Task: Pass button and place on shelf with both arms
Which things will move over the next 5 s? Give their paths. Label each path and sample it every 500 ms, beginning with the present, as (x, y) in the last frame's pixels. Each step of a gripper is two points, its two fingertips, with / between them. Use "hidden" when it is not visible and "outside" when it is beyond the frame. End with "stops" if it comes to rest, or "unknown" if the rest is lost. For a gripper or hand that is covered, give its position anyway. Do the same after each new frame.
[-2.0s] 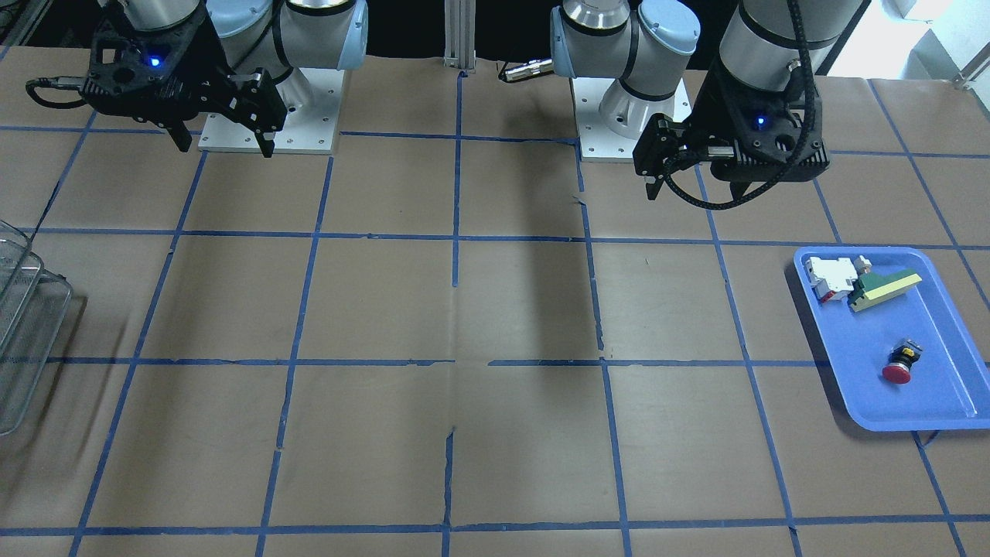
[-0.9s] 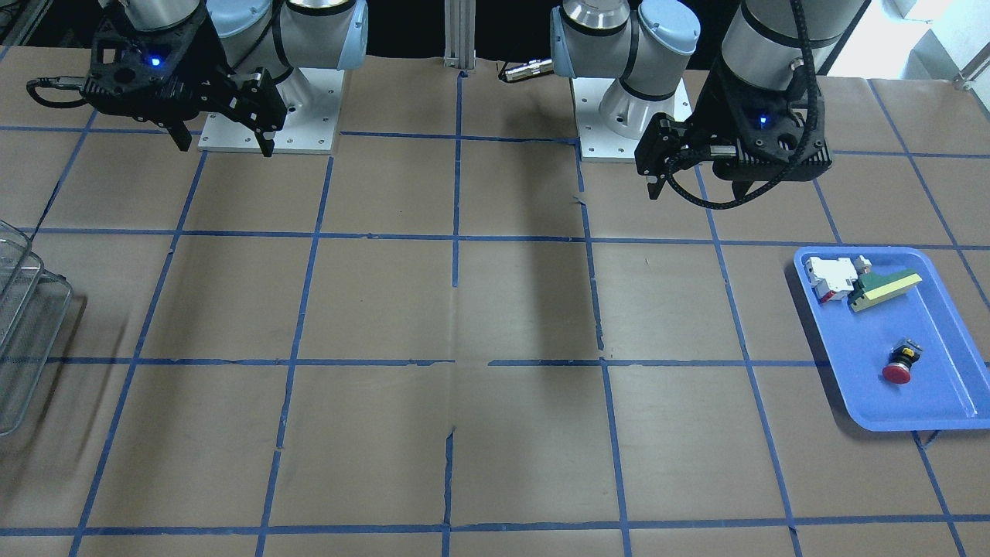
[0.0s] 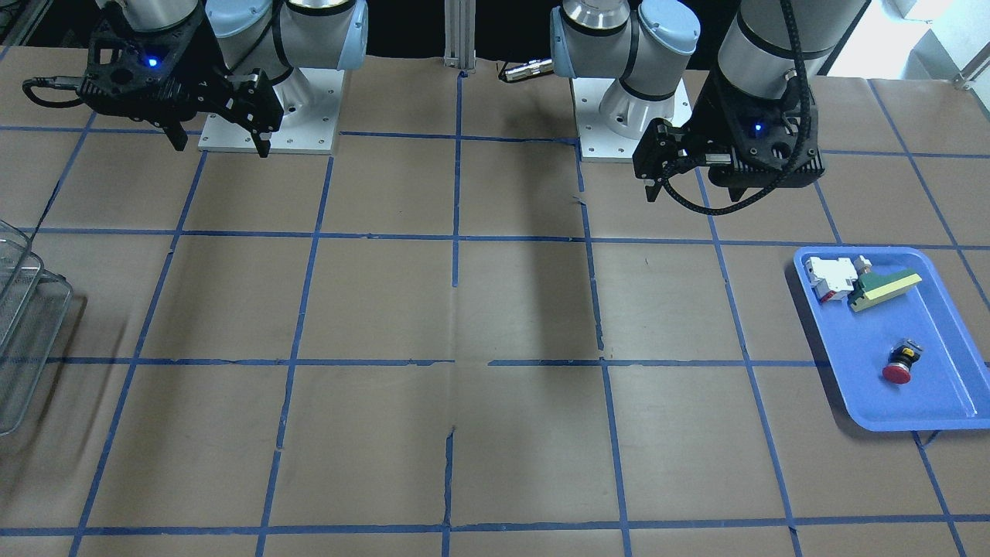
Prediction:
robot's left gripper: (729, 196)/(654, 196) (729, 198)/(654, 198) (816, 231)/(751, 231) (916, 271)/(857, 263) (970, 316)/(909, 295) (958, 346)/(903, 317) (948, 351)/(894, 322) (939, 352)/(889, 325) (923, 353)/(877, 327) (919, 356)/(878, 332) (909, 356)/(891, 346)
robot's right gripper: (264, 154)/(189, 148) (264, 155)/(188, 148) (264, 155)/(188, 148) (264, 154)/(188, 148) (264, 156)/(188, 150) (261, 160)/(185, 153) (318, 156)/(260, 144) (367, 150)/(329, 130) (372, 144)/(354, 113) (394, 153)/(390, 117) (394, 151)/(394, 105)

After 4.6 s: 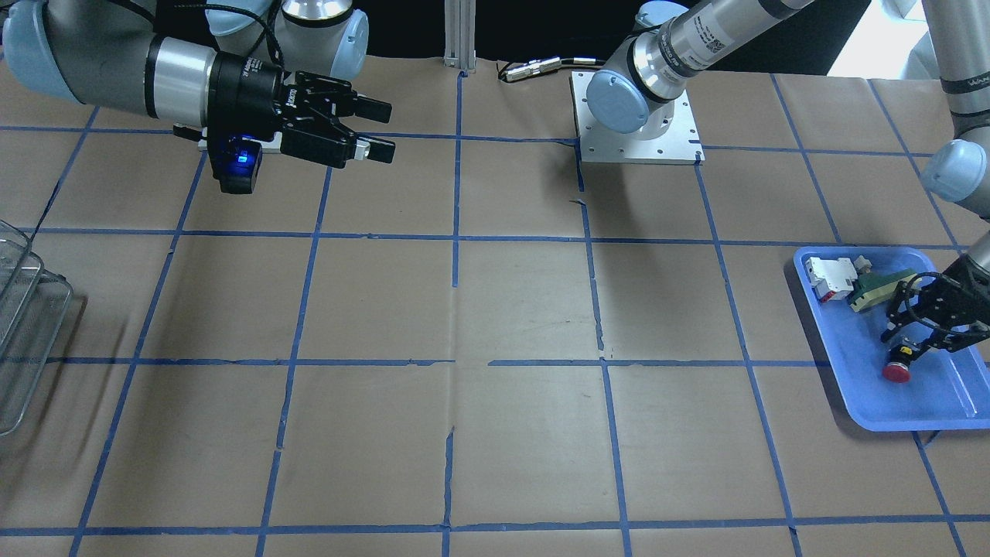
red push button: (902, 362) (891, 347) (880, 331) (768, 291) (611, 240) (537, 178) (493, 142) (471, 131) (460, 125) stops
robot's left gripper: (916, 357)/(881, 336) (911, 356)/(893, 346) (912, 337)/(892, 325) (779, 301)/(763, 284) (626, 250)/(616, 231) (542, 192)/(537, 173) (503, 151)/(499, 134) (485, 146)/(482, 128) stops
robot's right gripper: (395, 153)/(392, 116) (393, 147)/(394, 99) (395, 116)/(402, 67) (393, 127)/(406, 78) (393, 138)/(405, 87) (392, 163)/(399, 110) (392, 172)/(398, 118) (404, 167)/(408, 111) (427, 155)/(424, 101) (430, 146)/(424, 93) (435, 143)/(428, 91)

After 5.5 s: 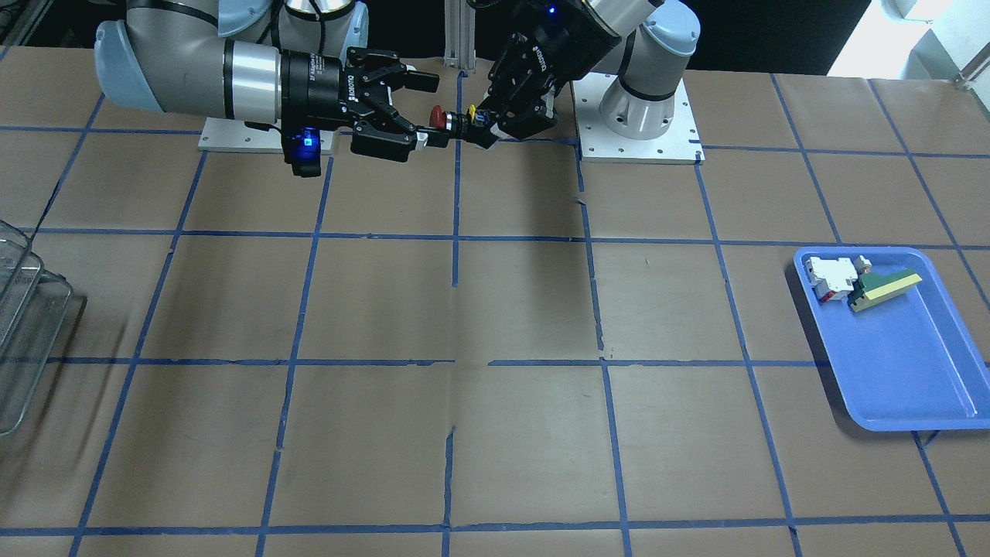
red push button: (459, 121) (459, 119) (459, 117) (459, 115) (439, 123) (416, 132) (365, 142) (232, 153) (99, 163) hidden hidden
robot's left gripper: (479, 144)/(475, 125) (479, 141)/(475, 123) (479, 141)/(475, 123) (480, 142)/(476, 123) (489, 152)/(477, 108) (508, 155)/(490, 105) (589, 192)/(550, 143) (711, 215)/(650, 180) (764, 280)/(692, 258) (745, 246)/(671, 240) (745, 213)/(674, 211)
robot's right gripper: (449, 137)/(439, 86) (450, 135)/(440, 86) (455, 126)/(449, 95) (454, 125)/(448, 96) (451, 124)/(447, 101) (440, 129)/(436, 106) (367, 144)/(362, 124) (274, 141)/(254, 132) (115, 156)/(79, 156) outside outside

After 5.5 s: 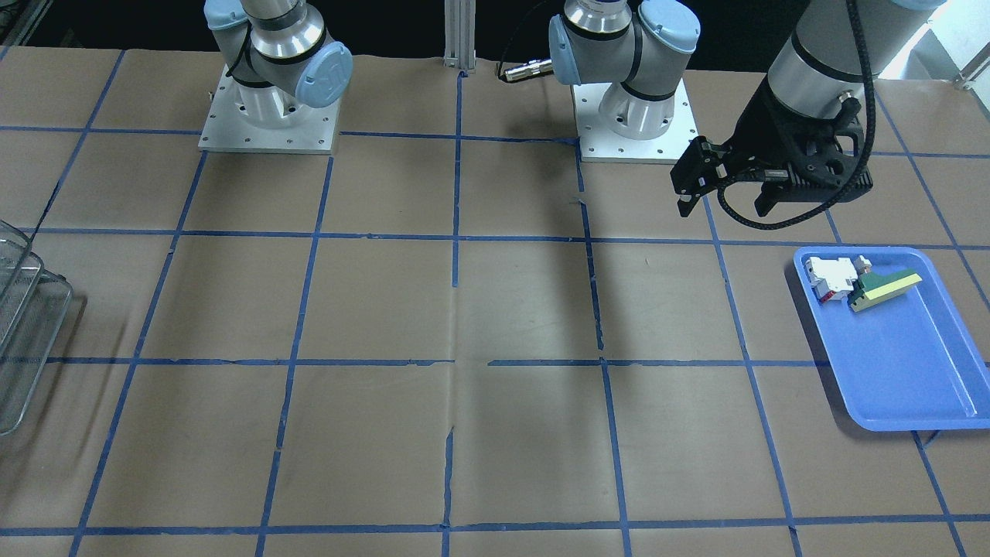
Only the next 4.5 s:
robot's right gripper: outside outside outside outside (60, 200)/outside (220, 167)/(144, 163) (294, 161)/(223, 159) (275, 164)/(205, 158) (262, 158)/(189, 150) (262, 154)/(189, 146)

